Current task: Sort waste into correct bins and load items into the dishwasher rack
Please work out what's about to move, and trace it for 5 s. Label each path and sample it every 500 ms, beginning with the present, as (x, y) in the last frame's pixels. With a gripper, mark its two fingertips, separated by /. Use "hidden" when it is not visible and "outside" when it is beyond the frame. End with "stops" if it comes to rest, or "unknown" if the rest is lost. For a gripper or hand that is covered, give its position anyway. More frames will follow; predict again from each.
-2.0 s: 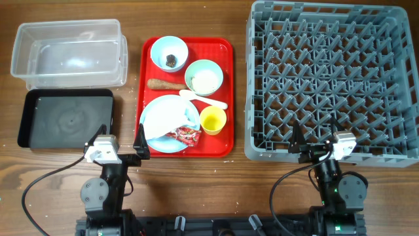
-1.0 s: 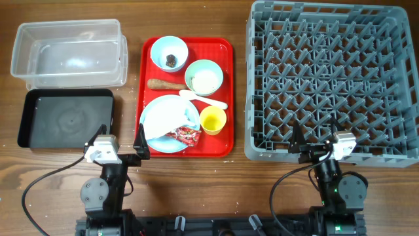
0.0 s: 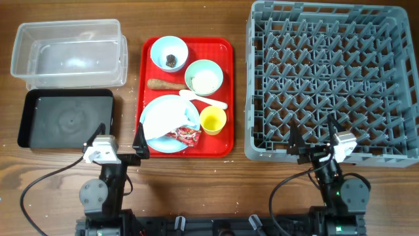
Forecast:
white crumpled napkin: (166, 120) (166, 120) (166, 120) (166, 120) (166, 120) (165, 122) (163, 122) (151, 88) (96, 61) (81, 60) (81, 60)
yellow cup: (213, 120) (213, 120) (213, 120) (213, 120) (213, 120) (213, 120) (218, 130) (221, 134) stops
light blue plate: (170, 124) (170, 124) (170, 124) (170, 124) (170, 124) (170, 124) (178, 122) stops
robot's left gripper: (104, 124)/(138, 123) (76, 95)/(119, 94) (121, 103)/(151, 94) (159, 107)/(183, 100) (153, 113)/(184, 117) (160, 124)/(188, 131) (177, 118)/(177, 118) (161, 92)/(161, 92) (93, 27)/(94, 27) (66, 39)/(100, 34) (60, 37)/(87, 20)
robot's right gripper: (293, 121)/(327, 115) (292, 98)/(332, 79) (277, 97)/(307, 86) (271, 101)/(297, 99) stops

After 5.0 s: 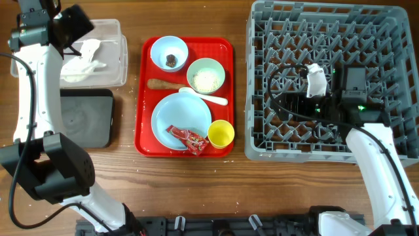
red wrapper: (189, 140) (189, 140) (189, 140) (189, 140) (184, 137) (113, 60) (93, 61) (97, 60) stops
yellow cup: (221, 134) (221, 134) (221, 134) (221, 134) (221, 134) (221, 134) (221, 134) (221, 134) (220, 134) (219, 134) (218, 113)
robot's left gripper: (60, 37)/(87, 20) (145, 109)/(167, 99) (179, 140)/(197, 129) (176, 146)/(195, 134) (185, 139)/(185, 139) (108, 40)/(109, 40) (71, 58)/(94, 37) (131, 83)/(160, 73) (184, 98)/(209, 99) (199, 132)/(217, 135) (206, 132)/(206, 132)

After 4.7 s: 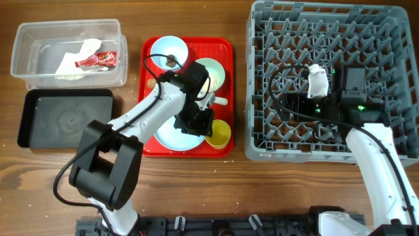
yellow cup: (218, 134) (218, 99) (217, 76) (221, 75) (229, 78) (241, 71) (270, 60) (297, 85) (296, 119) (289, 131) (285, 135)
robot's left gripper: (202, 134)/(211, 135) (209, 110)/(209, 110) (210, 78)/(210, 78) (220, 84)/(220, 84) (224, 89)/(224, 85) (218, 86)/(218, 80) (195, 95)/(203, 91) (174, 95)/(185, 92) (168, 95)/(179, 92) (166, 95)/(178, 92) (164, 95)/(179, 92)
robot's right gripper: (274, 104)/(301, 103) (264, 91)/(285, 90) (244, 86)/(250, 65) (232, 94)/(235, 67) (231, 88)/(232, 72) (252, 72)/(255, 58) (271, 65)/(278, 64) (299, 79)/(318, 83) (289, 119)/(310, 121) (280, 124)/(311, 127) (266, 78)/(293, 79)

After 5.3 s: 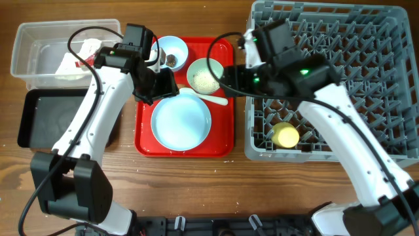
green bowl: (206, 76) (206, 76) (206, 76) (206, 77) (179, 84) (144, 93) (102, 104) (84, 95) (69, 97) (69, 103) (124, 99)
white rice: (206, 81) (206, 81) hidden hidden hidden (136, 100) (98, 108) (83, 116) (86, 121) stops
robot's left gripper: (164, 95)/(178, 92) (155, 95)/(168, 90) (198, 74)/(215, 77) (218, 86)/(227, 92) (222, 85)/(222, 85) (177, 76)/(177, 76) (112, 90)/(112, 90) (83, 84)/(83, 84) (56, 83)/(56, 83) (56, 89)/(56, 89) (121, 84)/(121, 84)
robot's right gripper: (220, 82)/(246, 80) (209, 75)/(228, 76) (251, 40)/(274, 46) (296, 49)/(323, 57) (295, 51)/(325, 57) (294, 54)/(325, 59) (289, 58)/(320, 63) stops

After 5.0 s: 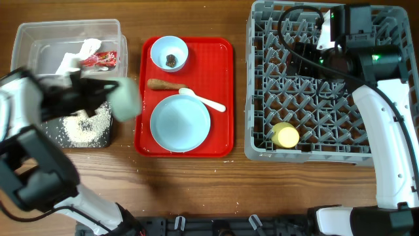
green bowl: (124, 99) (169, 120) (178, 127) (177, 127) (177, 127) (182, 113) (218, 73) (287, 25) (287, 19) (272, 37) (268, 42)
robot's left gripper: (121, 84)/(121, 84) (191, 120)/(191, 120) (175, 116)/(193, 115) (103, 83)/(122, 70) (91, 88)/(110, 73) (91, 88)/(110, 73) (91, 88)/(111, 71) (90, 88)/(111, 71) (90, 89)/(112, 72) (89, 89)/(111, 72) (93, 87)/(116, 72)
robot's right gripper: (287, 60)/(319, 66) (285, 58)/(317, 64) (271, 53)/(301, 56) (191, 107)/(209, 103) (191, 115)/(196, 114) (193, 115)/(194, 115) (299, 30)/(299, 30) (318, 1)/(318, 1) (294, 14)/(294, 14) (264, 27)/(276, 16) (260, 6)/outside

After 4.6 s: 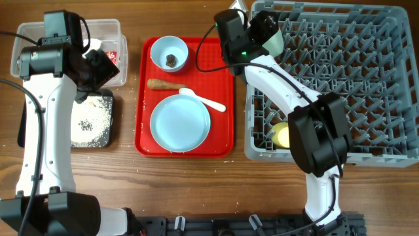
light blue bowl: (170, 54) (170, 54) (170, 54) (164, 57) (139, 75) (113, 93) (93, 106) (86, 106) (97, 103) (155, 116) (183, 127)
brown food scrap: (171, 61) (171, 61) (171, 61) hidden hidden (101, 105) hidden hidden (85, 119) hidden (85, 119)
robot's left gripper: (89, 89)/(111, 72) (100, 83)/(125, 71) (173, 51)/(196, 56) (185, 57)/(195, 62) (189, 61)/(189, 61) (152, 72)/(153, 72) (91, 93)/(91, 93) (75, 93)/(75, 93) (84, 89)/(84, 89) (166, 101)/(167, 101) (181, 114)/(200, 114)
robot's right gripper: (261, 29)/(276, 14) (268, 4)/outside (312, 40)/(348, 42) (309, 45)/(345, 47) (309, 44)/(345, 47) (309, 45)/(345, 47) (308, 50)/(343, 52) (308, 50)/(343, 53) (308, 50)/(343, 52) (307, 50)/(342, 52) (301, 47)/(331, 50)

